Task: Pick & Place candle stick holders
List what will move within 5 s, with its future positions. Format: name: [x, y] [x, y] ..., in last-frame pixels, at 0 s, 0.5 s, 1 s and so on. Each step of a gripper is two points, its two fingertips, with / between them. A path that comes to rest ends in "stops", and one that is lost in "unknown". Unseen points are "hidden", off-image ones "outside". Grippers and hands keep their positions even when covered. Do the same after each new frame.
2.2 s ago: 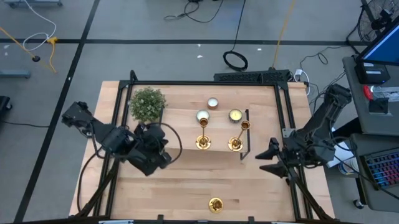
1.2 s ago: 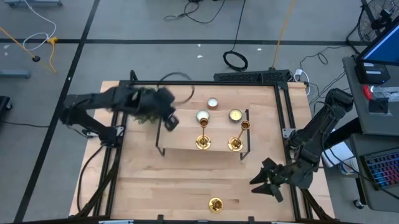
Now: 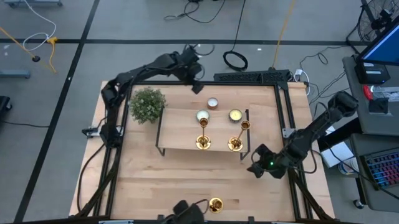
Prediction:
robot's left gripper: [195, 84]/[202, 90] [210, 91]/[217, 96] [211, 94]/[219, 102] [207, 94]/[216, 104] [209, 97]/[218, 107] [209, 99]/[218, 109] [208, 96]/[218, 106] [208, 97]/[218, 106] [208, 97]/[220, 103] stops

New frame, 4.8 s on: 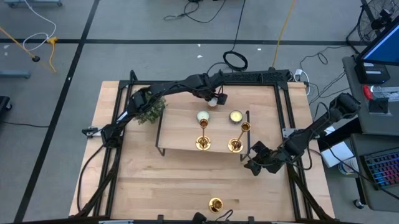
robot's left gripper: [208, 97]/[221, 101] [207, 98]/[220, 102] [207, 99]/[220, 103] [213, 85]/[226, 90] [205, 70]/[218, 78] [194, 82]/[204, 95] [175, 49]/[191, 60] [169, 56]/[182, 67] [170, 63]/[182, 76] [165, 62]/[178, 73] [164, 60]/[177, 71]
robot's right gripper: [244, 166]/[248, 163] [244, 166]/[248, 163] [244, 166]/[248, 163] [243, 168]/[246, 164] [237, 173]/[238, 169] [254, 158]/[246, 153] [264, 104]/[265, 97] [281, 68]/[284, 67] [248, 69]/[248, 68] [230, 81]/[230, 81] [222, 89]/[222, 89]

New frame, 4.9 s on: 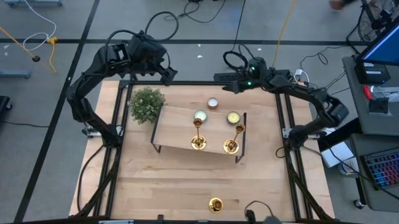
robot's right gripper: [222, 88]/[222, 88] [220, 95]/[220, 95] [219, 96]/[219, 96] [217, 102]/[217, 102] [216, 100]/[216, 100] [216, 100]/[216, 100] [216, 101]/[216, 101] [212, 100]/[212, 100] [215, 101]/[215, 101] stops

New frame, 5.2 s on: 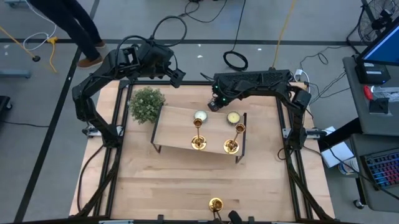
small white candle in copper cup: hidden [217, 103] [216, 103] [216, 103] hidden hidden hidden [222, 104] [227, 103] [231, 102] [232, 101]
robot's right gripper: [216, 103]/[216, 103] [220, 98]/[220, 98] [218, 96]/[218, 96] [213, 99]/[213, 99] [209, 101]/[209, 101] [212, 103]/[212, 103] [216, 104]/[216, 104] [223, 103]/[223, 103] [230, 100]/[230, 100] [236, 101]/[236, 101] [224, 95]/[224, 95]

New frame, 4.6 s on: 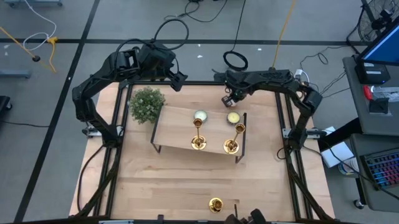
small white candle in copper cup: [232, 101] [232, 101] [232, 101] [232, 101] hidden hidden [243, 99] stops
robot's right gripper: [235, 98]/[235, 98] [224, 98]/[224, 98] [224, 101]/[224, 101] [228, 103]/[228, 103] [237, 103]/[237, 103] [235, 92]/[235, 92] [240, 68]/[240, 68] [249, 83]/[252, 83] [245, 92]/[256, 91] [242, 96]/[255, 95] [240, 95]/[253, 94]

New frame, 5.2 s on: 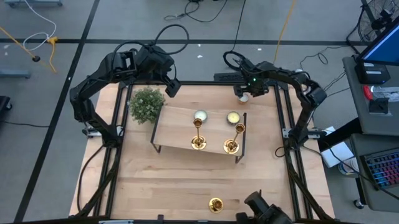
robot's left gripper: [172, 70]/[183, 83] [171, 70]/[183, 83] [163, 68]/[176, 79] [163, 68]/[176, 78] [163, 68]/[177, 78] [163, 68]/[177, 78] [163, 68]/[176, 79] stops
robot's right gripper: [240, 97]/[253, 97] [238, 97]/[251, 96] [238, 96]/[250, 95] [238, 93]/[250, 92] [239, 95]/[246, 94] [237, 98]/[244, 97] [241, 101]/[252, 99] [240, 103]/[253, 101] [237, 104]/[250, 102] stops

